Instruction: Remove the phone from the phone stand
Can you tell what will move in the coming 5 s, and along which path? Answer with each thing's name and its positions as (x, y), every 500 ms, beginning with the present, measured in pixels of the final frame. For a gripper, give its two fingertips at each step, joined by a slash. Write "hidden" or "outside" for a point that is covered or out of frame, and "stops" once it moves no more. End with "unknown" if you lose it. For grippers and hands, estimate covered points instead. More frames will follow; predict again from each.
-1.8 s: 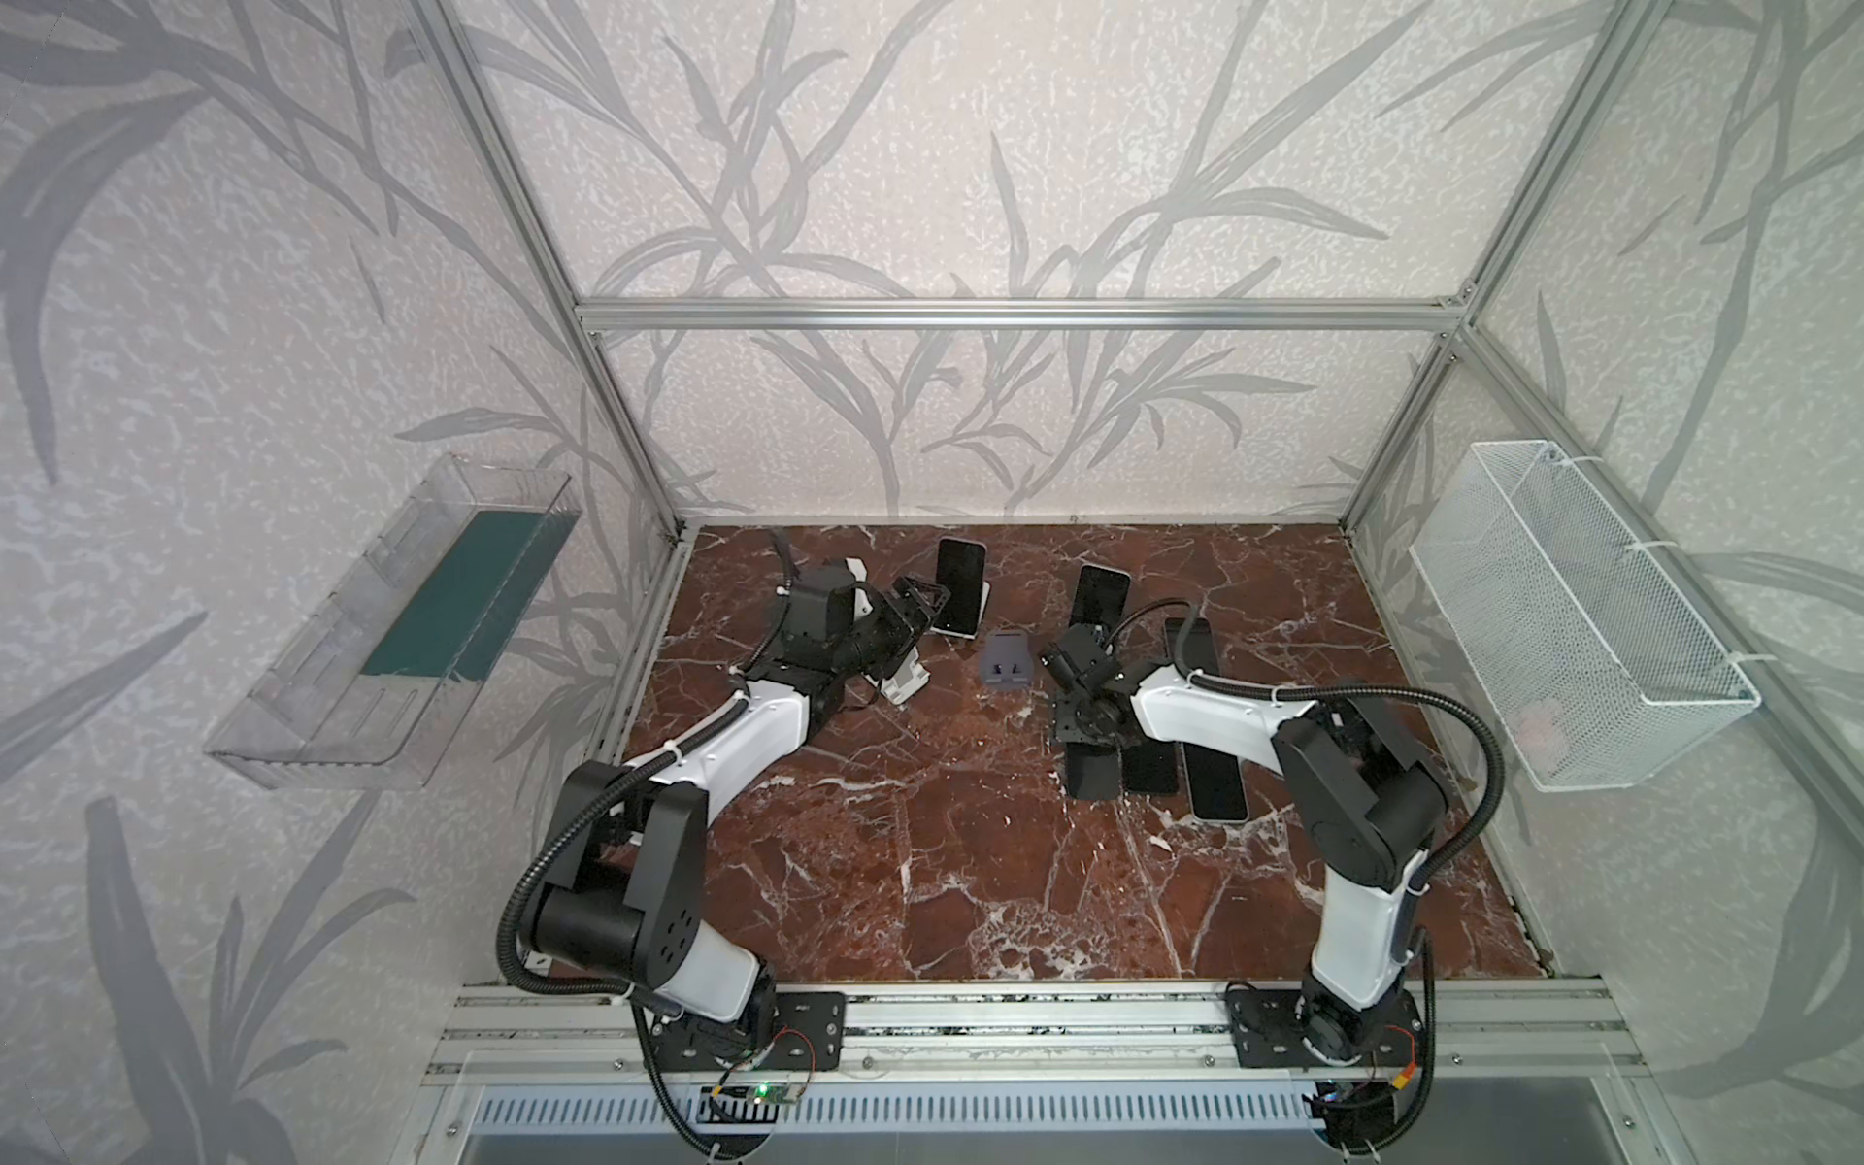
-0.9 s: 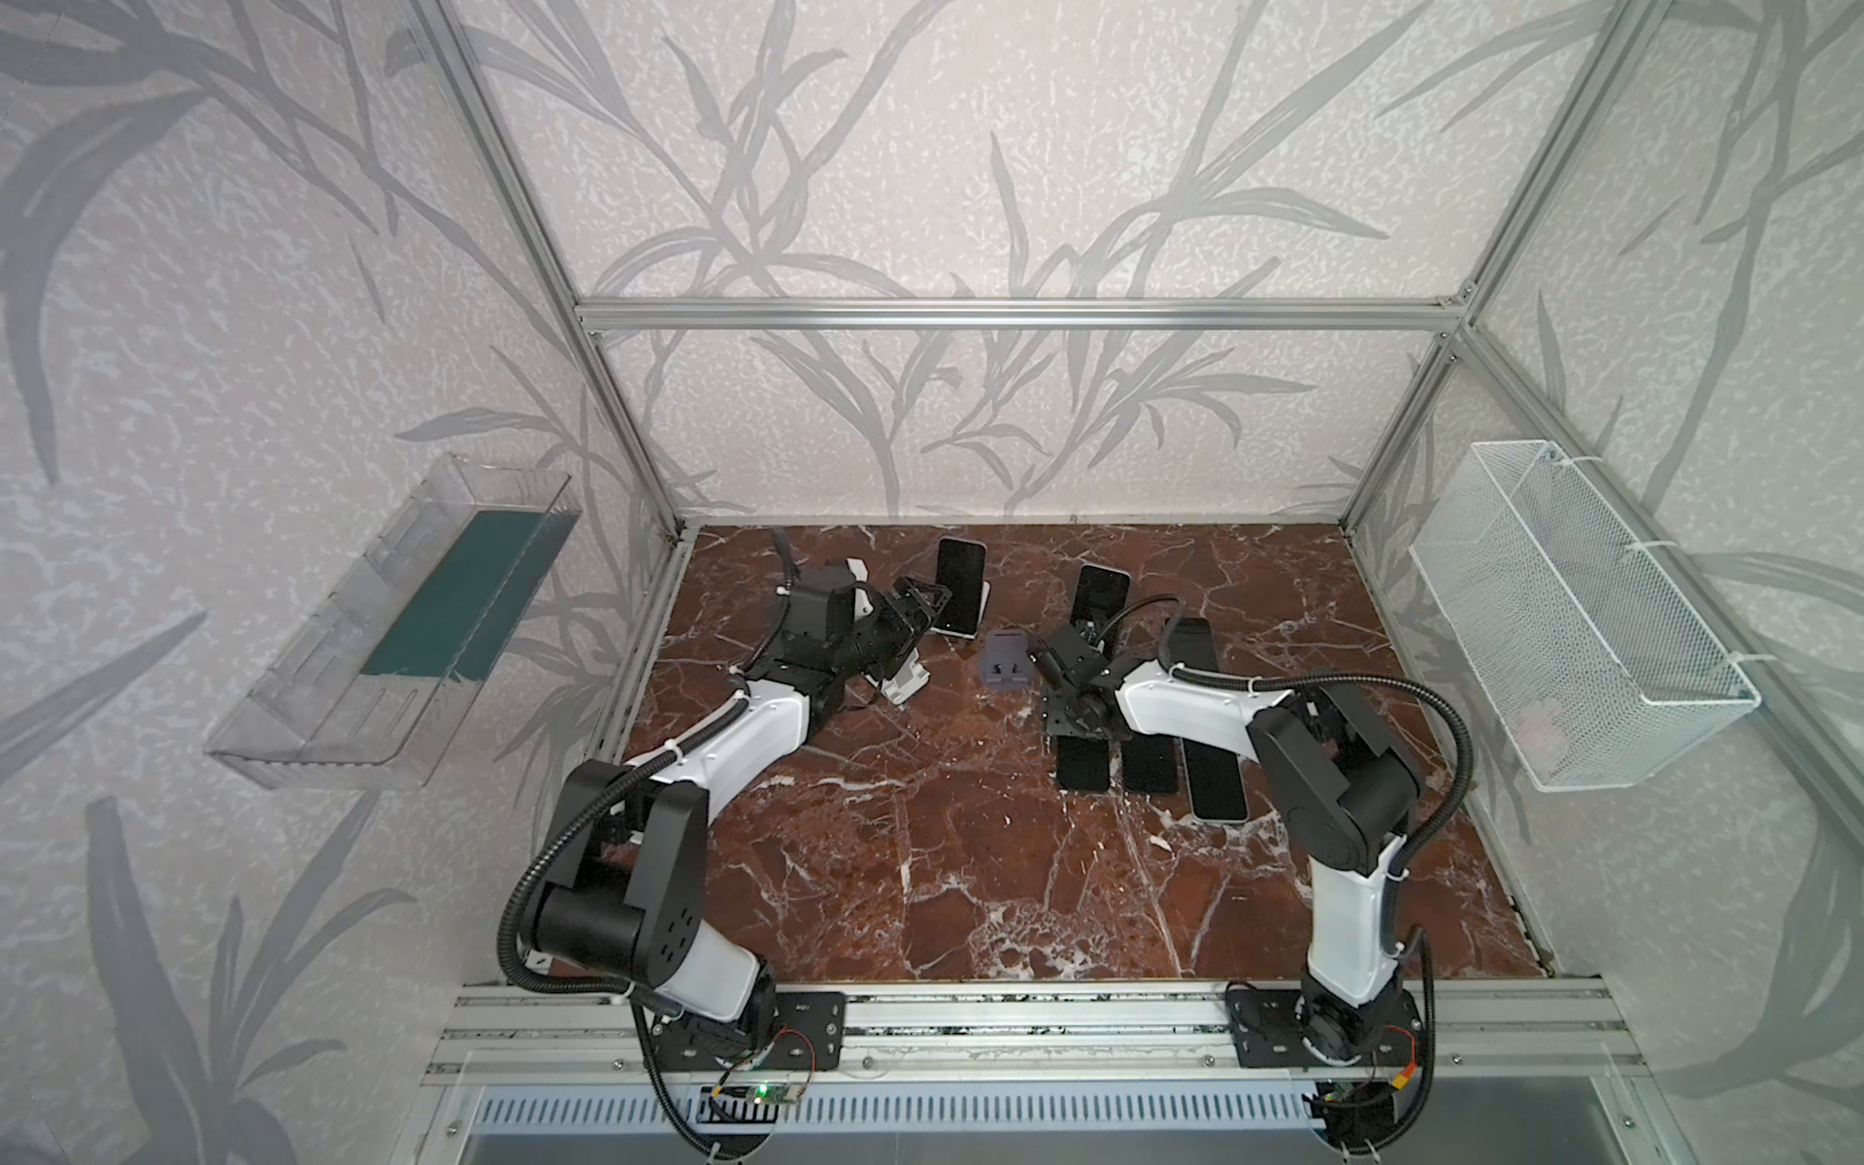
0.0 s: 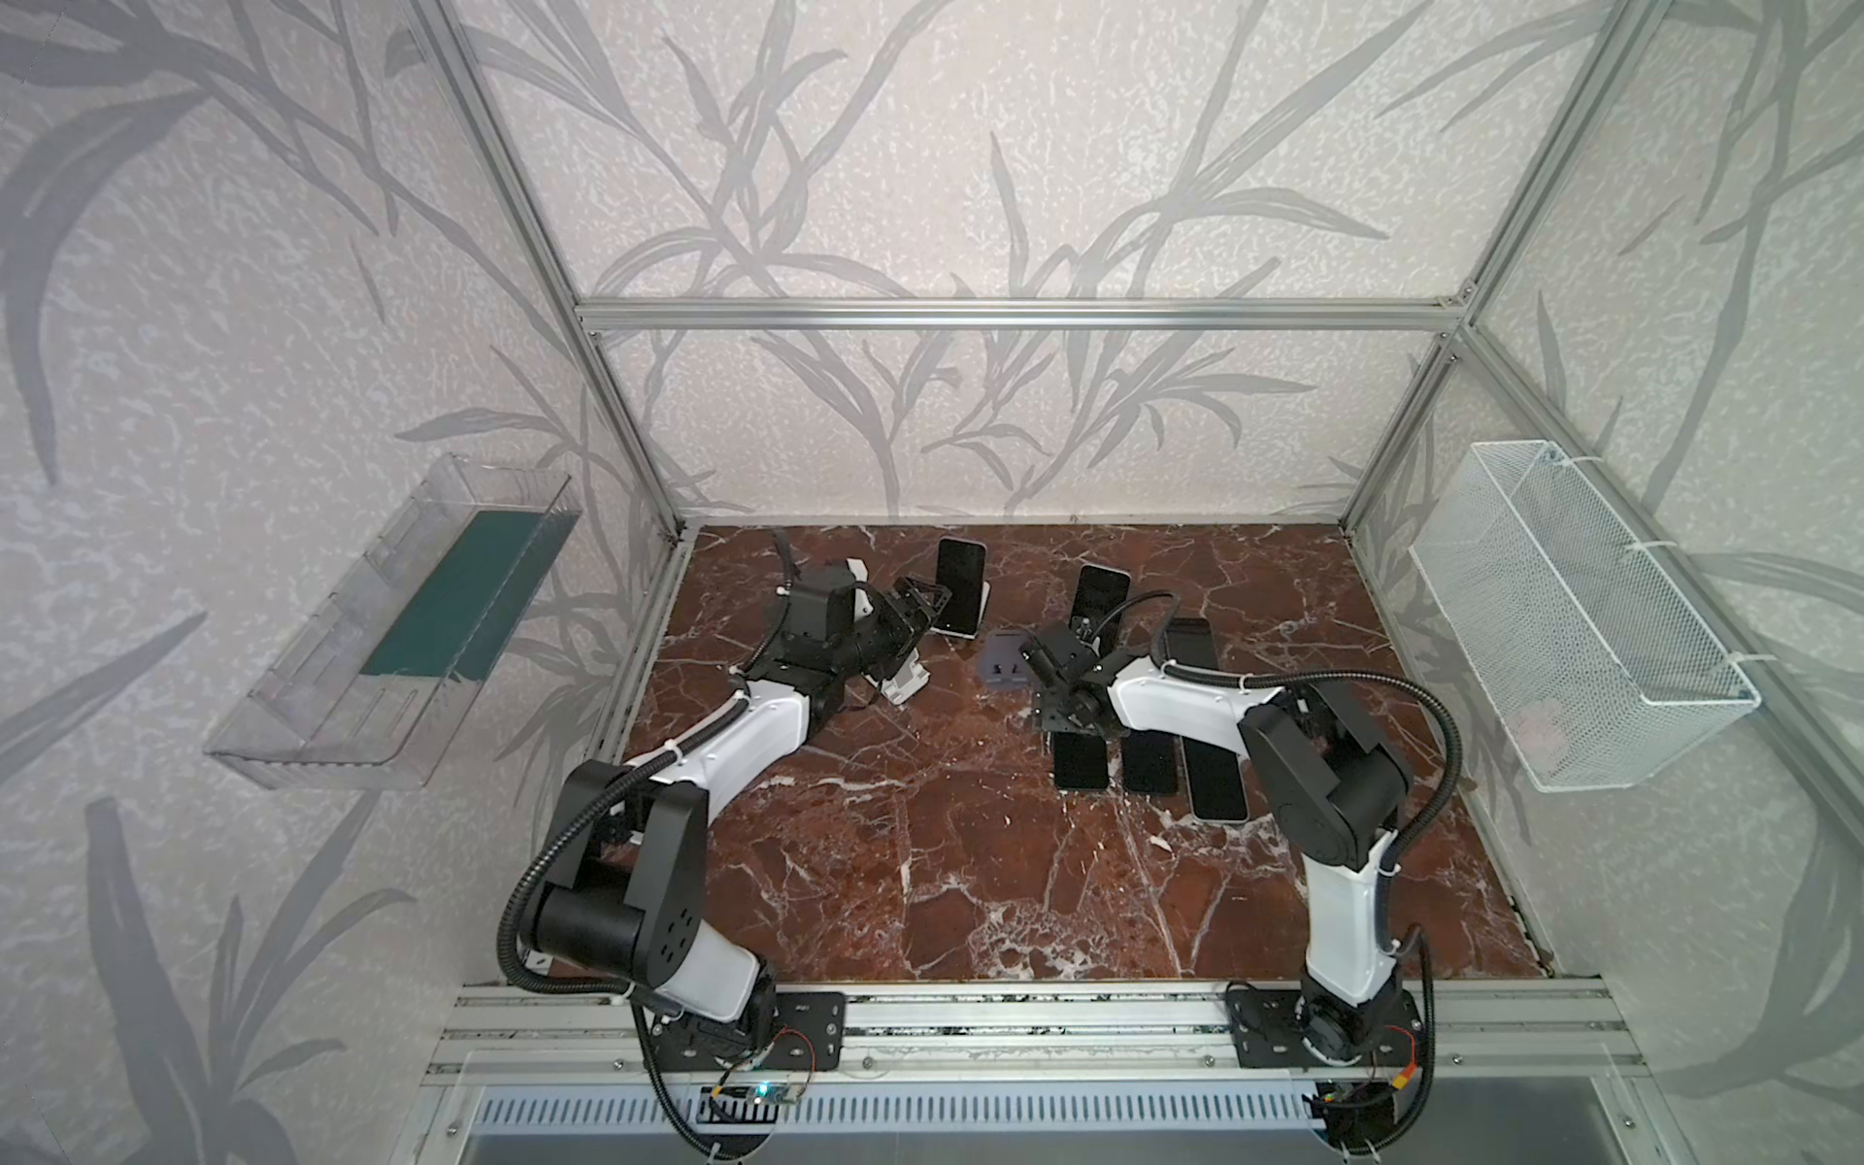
robot's right gripper: (1049, 710)/(1103, 712) (1050, 718)/(1108, 716) (1056, 675)/(1119, 672) (1084, 609)/(1158, 619) (1105, 639)/(1177, 645) (1095, 600)/(1170, 606) (1095, 572)/(1163, 587) (1074, 551)/(1139, 567) (1075, 556)/(1138, 573) (1080, 566)/(1133, 581) (1081, 570)/(1127, 580)

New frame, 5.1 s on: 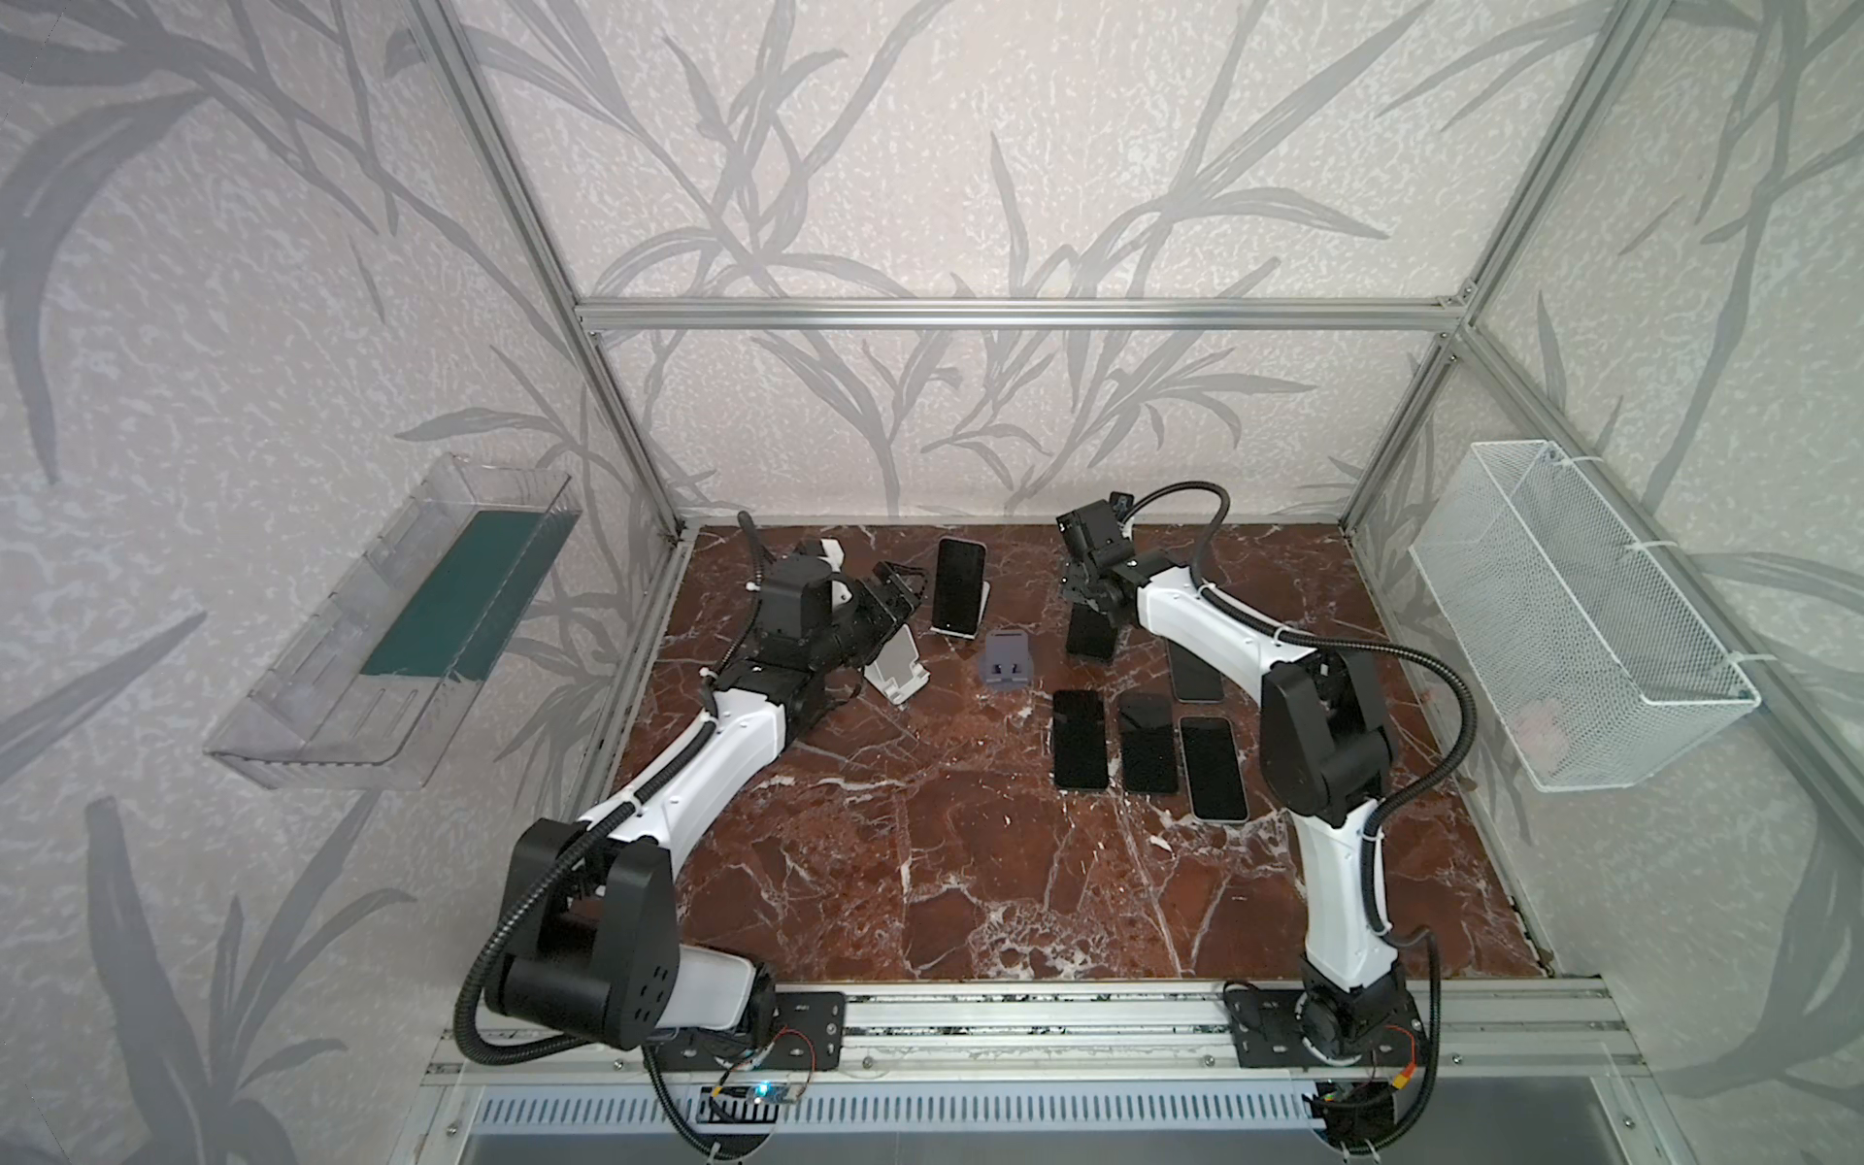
black smartphone: (1095, 612) (1098, 606) (1116, 611) (1147, 644) (1164, 689) (1129, 739) (1065, 753) (1036, 765) (1017, 778) stops
robot's left gripper: (900, 611)/(930, 575) (901, 608)/(931, 571) (904, 610)/(933, 573) (915, 617)/(945, 581) (938, 636)/(970, 601) (948, 644)/(981, 610) (943, 642)/(977, 609) (933, 637)/(966, 601) stops
robot's right gripper: (1079, 571)/(1125, 579) (1081, 566)/(1130, 572) (1098, 568)/(1149, 574) (1129, 592)/(1182, 598) (1154, 647)/(1209, 652) (1107, 701)/(1161, 700) (1034, 707)/(1085, 706) (991, 728)/(1039, 731) (977, 732)/(1024, 735) (975, 738)/(1022, 742) (979, 723)/(1026, 724)

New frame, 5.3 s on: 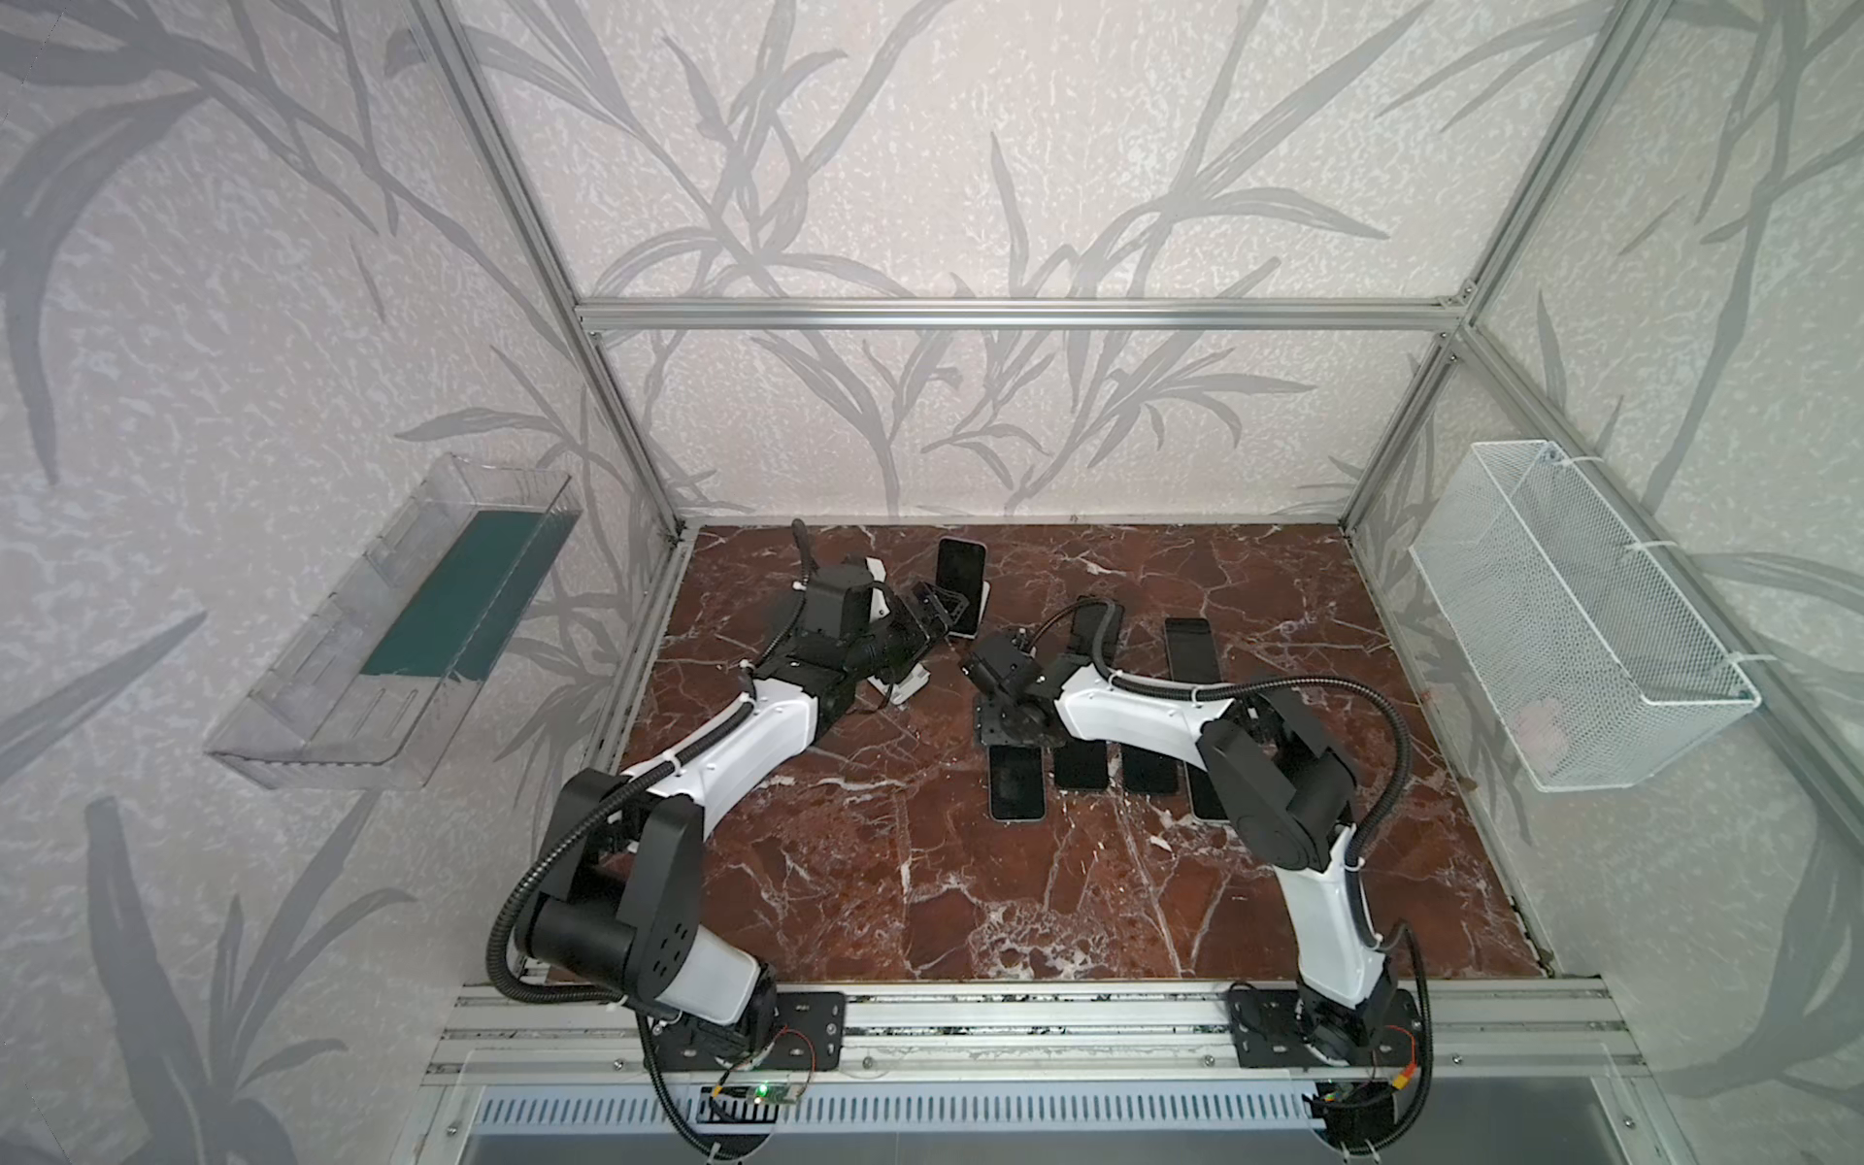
robot's left gripper: (932, 636)/(964, 600) (932, 636)/(964, 601) (932, 636)/(964, 601) (932, 636)/(965, 601) (933, 636)/(965, 600) (932, 635)/(963, 599) (929, 636)/(962, 601) (915, 599)/(961, 573) (901, 582)/(961, 568) (919, 545)/(980, 543) (939, 528)/(1000, 533)
robot's right gripper: (987, 722)/(1034, 722) (990, 719)/(1037, 720) (989, 718)/(1038, 720) (991, 715)/(1041, 716) (990, 716)/(1042, 716) (985, 694)/(1040, 692) (1034, 650)/(1095, 637) (1095, 606)/(1162, 597) (1105, 667)/(1168, 654) (1133, 676)/(1192, 674) (1133, 672)/(1191, 672)

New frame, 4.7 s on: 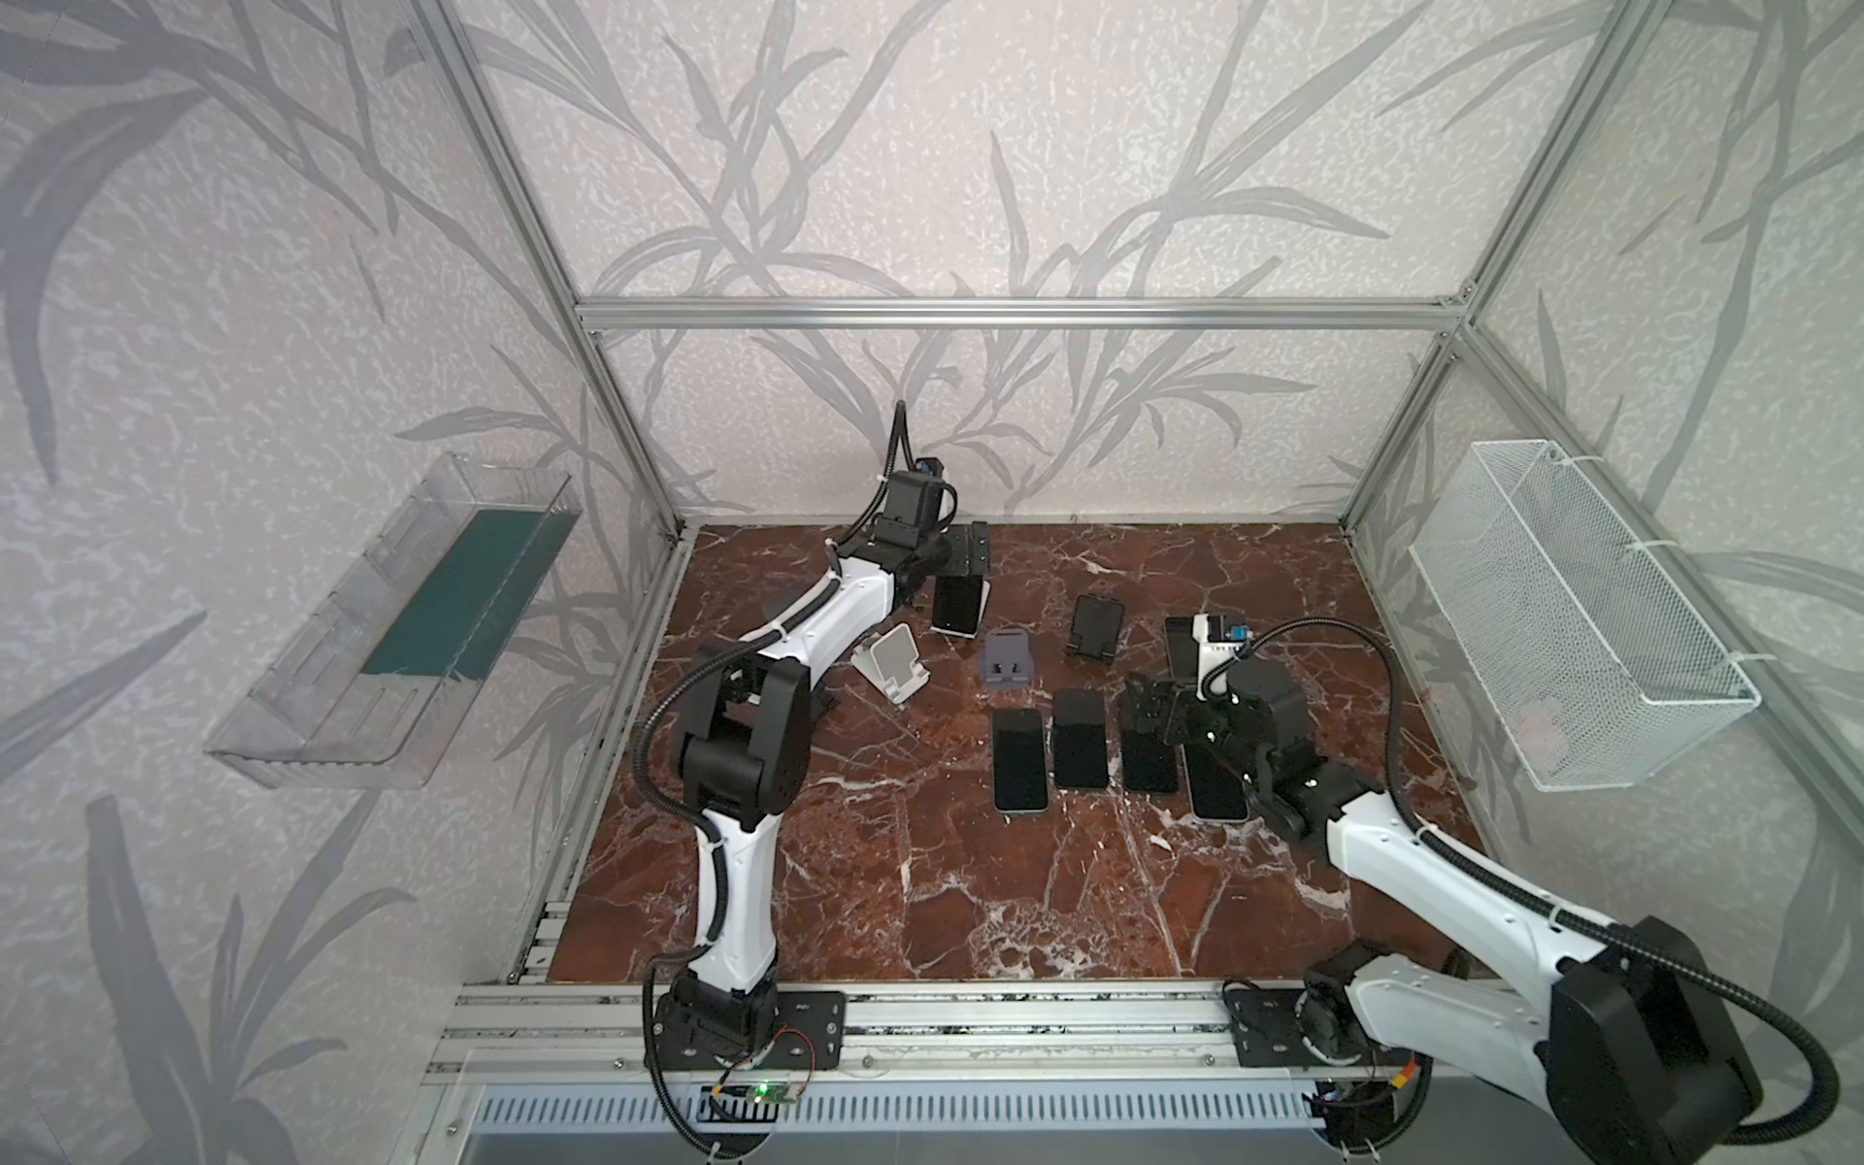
black smartphone: (958, 585) (958, 585) (958, 585) (958, 581) (955, 572) (935, 598) (902, 678) (917, 725) (935, 764) (946, 776) (948, 776)
robot's left gripper: (928, 539)/(989, 540) (942, 532)/(1000, 537) (942, 549)/(987, 554) (946, 552)/(988, 558) (942, 528)/(987, 535) (917, 535)/(967, 539) (881, 638)/(931, 638) (897, 692)/(947, 688) (921, 727)/(970, 724) (934, 740)/(981, 736) (933, 736)/(981, 734)
robot's right gripper: (1131, 674)/(1189, 673) (1132, 681)/(1189, 682) (1127, 705)/(1180, 708) (1122, 714)/(1176, 717) (1117, 723)/(1172, 726) stops

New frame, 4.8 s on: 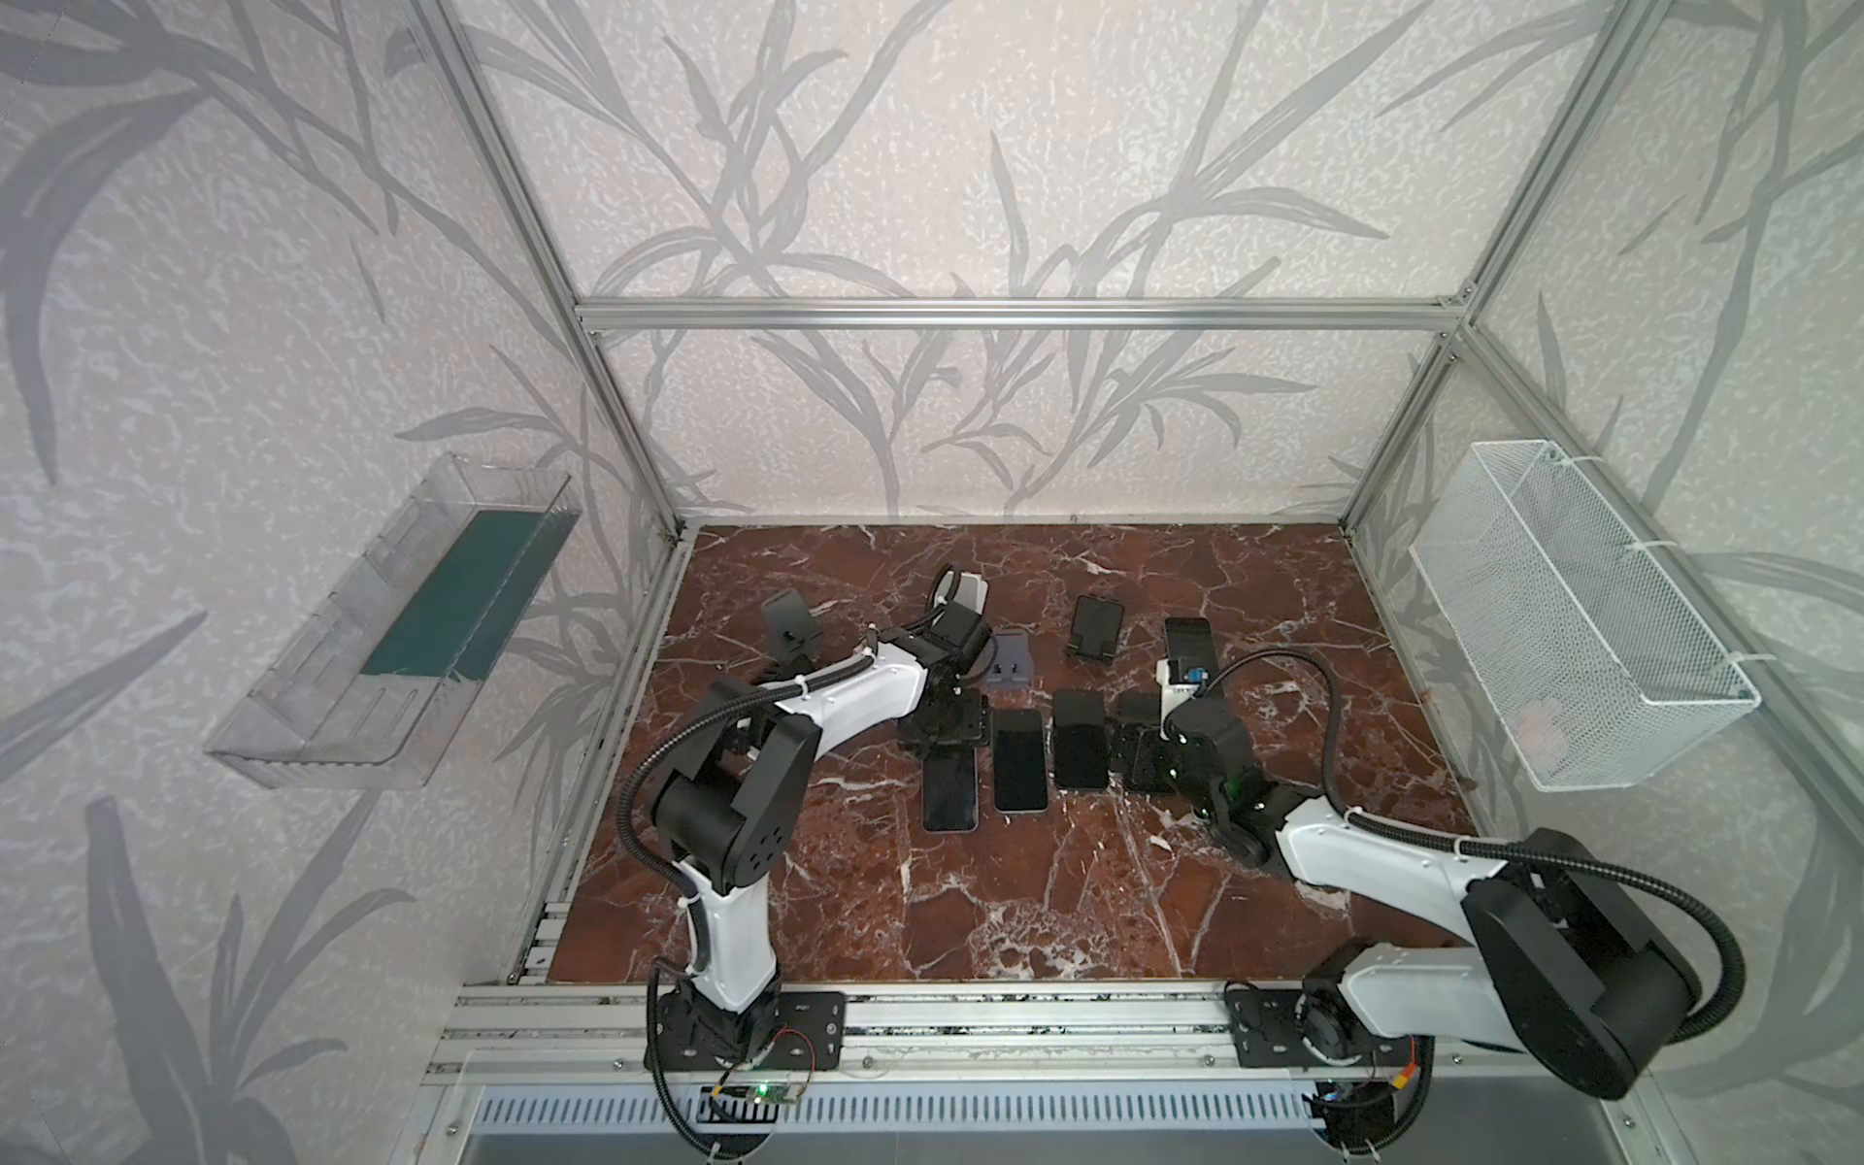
robot's left gripper: (935, 740)/(982, 737) (932, 738)/(979, 737) (928, 735)/(975, 735) (930, 733)/(977, 733) (932, 726)/(984, 728) (936, 719)/(991, 724) (899, 635)/(974, 649) (780, 694)/(855, 703) (746, 684)/(819, 680) (721, 683)/(792, 670) (733, 677)/(803, 668)

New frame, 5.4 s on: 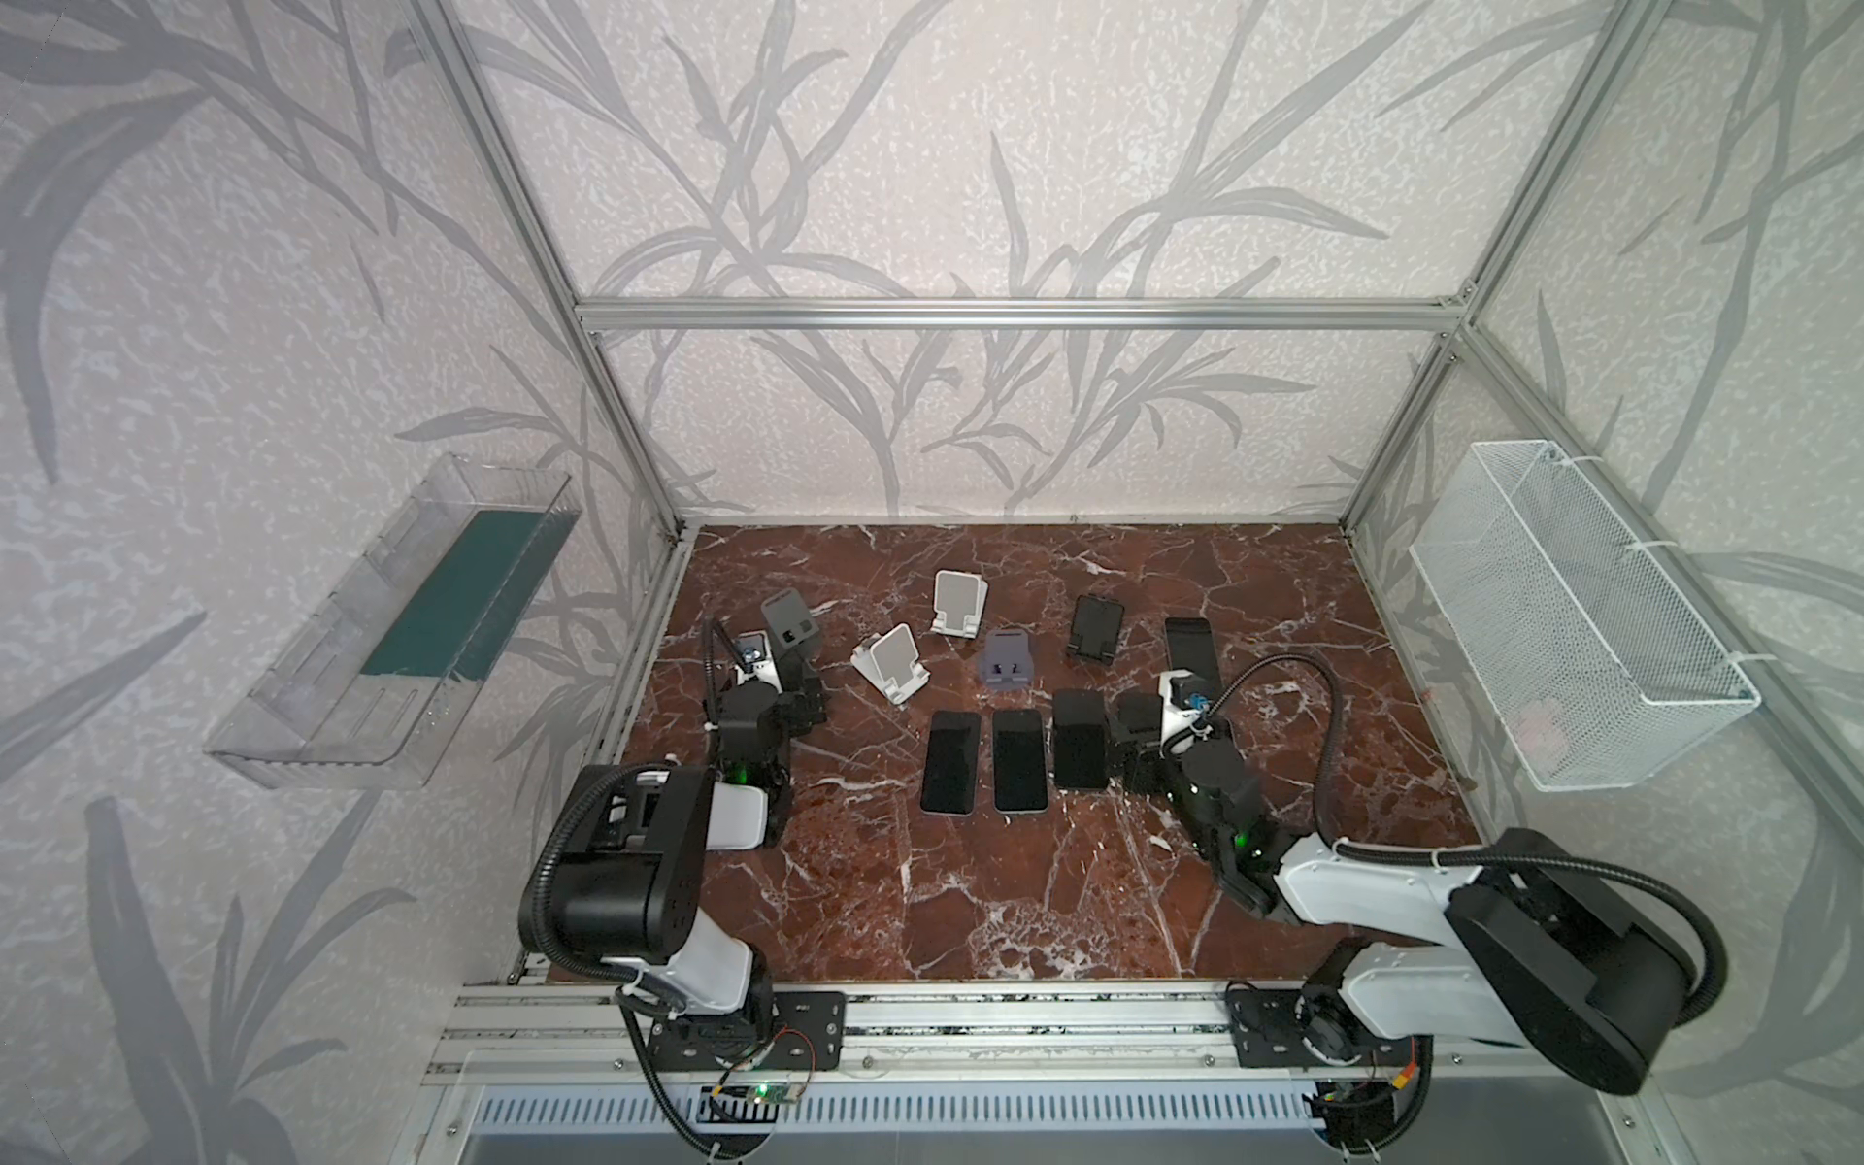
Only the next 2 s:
robot's right gripper: (1108, 712)/(1175, 702) (1180, 670)/(1257, 654) (1201, 680)/(1272, 673) stops

